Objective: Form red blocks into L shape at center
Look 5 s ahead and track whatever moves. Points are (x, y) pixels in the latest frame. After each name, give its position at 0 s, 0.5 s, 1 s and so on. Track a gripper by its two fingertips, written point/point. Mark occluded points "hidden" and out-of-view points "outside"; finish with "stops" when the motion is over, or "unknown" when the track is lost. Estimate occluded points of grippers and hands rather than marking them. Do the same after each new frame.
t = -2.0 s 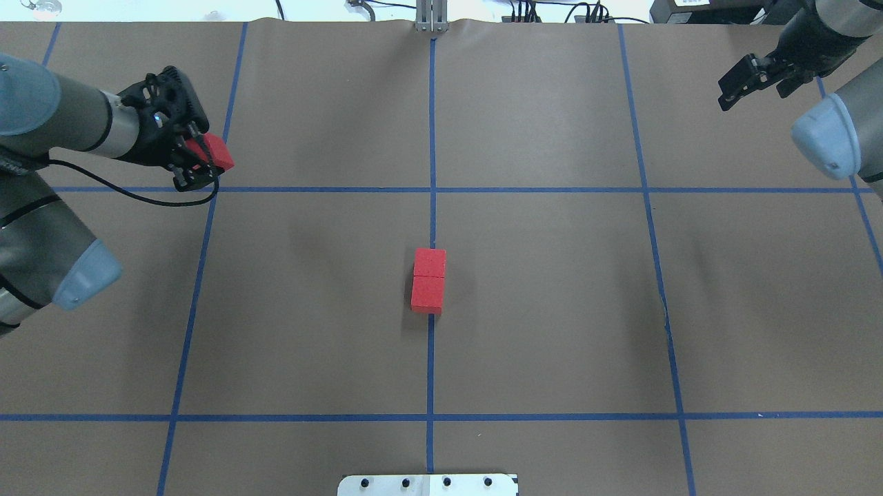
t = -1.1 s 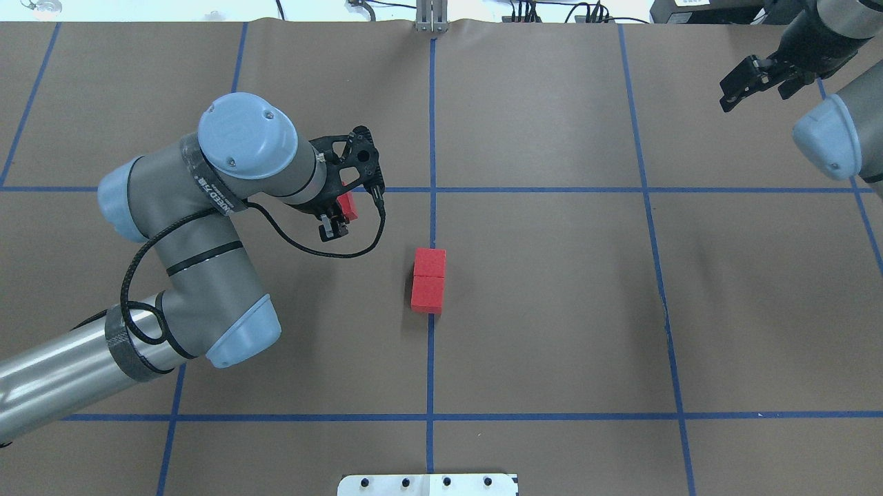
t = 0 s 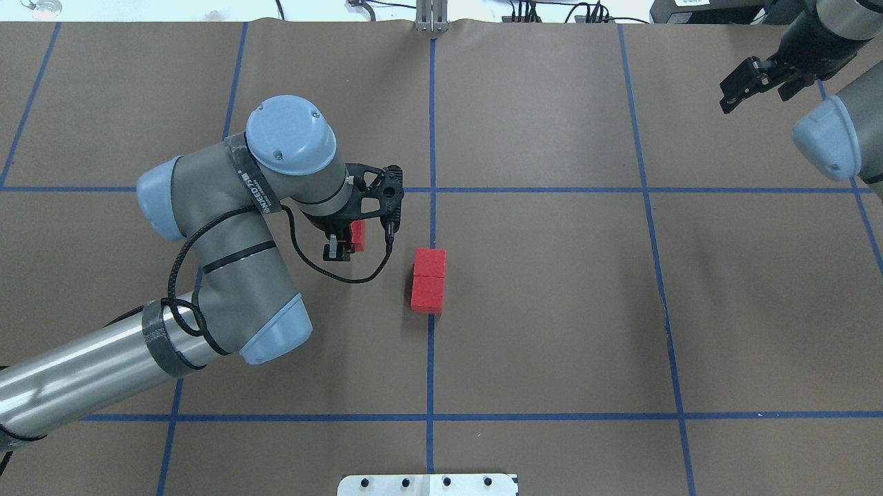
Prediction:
red cube: (349, 237) (364, 246) (379, 255) (390, 263) stops
robot's left gripper: (354, 220)/(351, 250) (380, 228)/(376, 257) (392, 241)/(389, 270) (395, 248)/(392, 277) stops

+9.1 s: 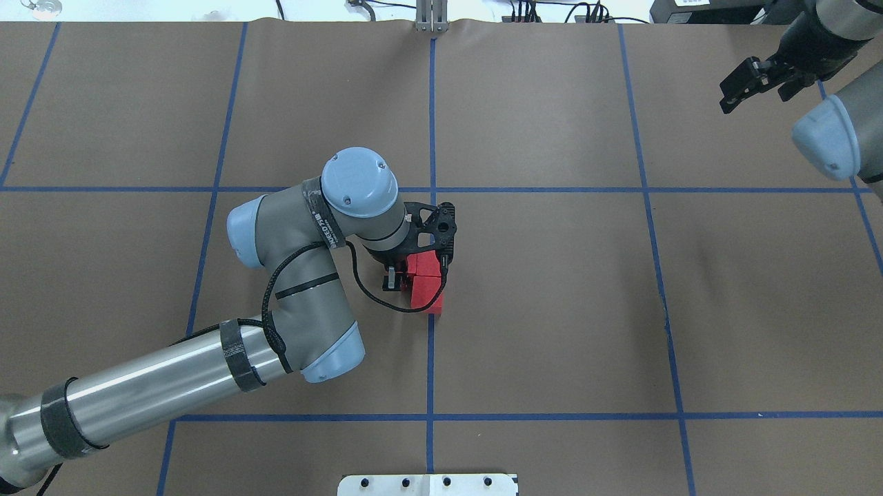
robot's left gripper: (408, 252)/(405, 280) (407, 251)/(405, 280) (409, 240)/(405, 285) (409, 230)/(405, 278) (404, 217)/(398, 269) (359, 173)/(364, 226) (274, 139)/(307, 182) (175, 135)/(227, 158) (33, 134)/(89, 148) outside outside
robot's right gripper: (725, 108)/(779, 98) (724, 107)/(778, 97) (724, 107)/(778, 97) (724, 107)/(778, 97) (724, 107)/(778, 97) (724, 107)/(778, 97) (726, 109)/(780, 99) (733, 113)/(786, 103) (806, 118)/(857, 104) outside outside

